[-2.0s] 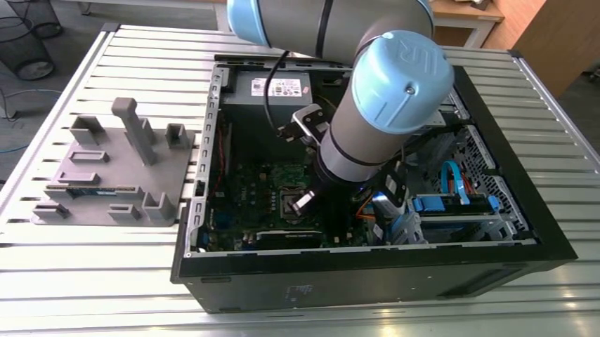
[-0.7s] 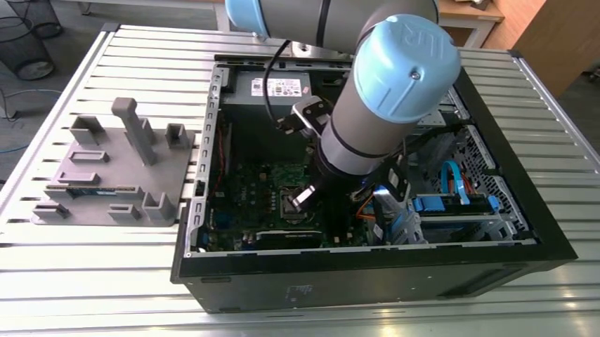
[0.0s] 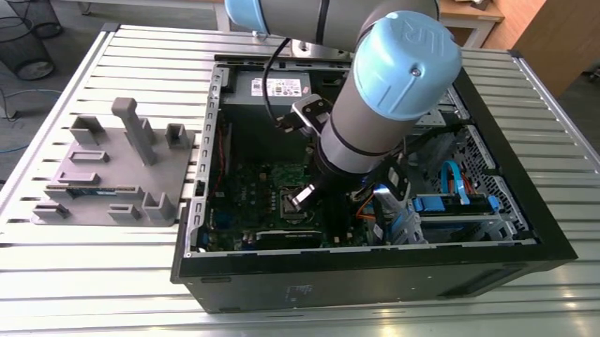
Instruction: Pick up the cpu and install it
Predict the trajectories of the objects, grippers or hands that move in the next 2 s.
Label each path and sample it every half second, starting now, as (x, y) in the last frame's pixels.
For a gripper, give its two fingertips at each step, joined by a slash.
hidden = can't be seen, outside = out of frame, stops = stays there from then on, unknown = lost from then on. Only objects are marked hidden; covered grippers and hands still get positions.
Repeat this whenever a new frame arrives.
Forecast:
gripper: (317, 207)/(317, 207) (309, 207)/(309, 207) (302, 205)/(302, 205) (301, 200)/(301, 200) (302, 195)/(302, 195)

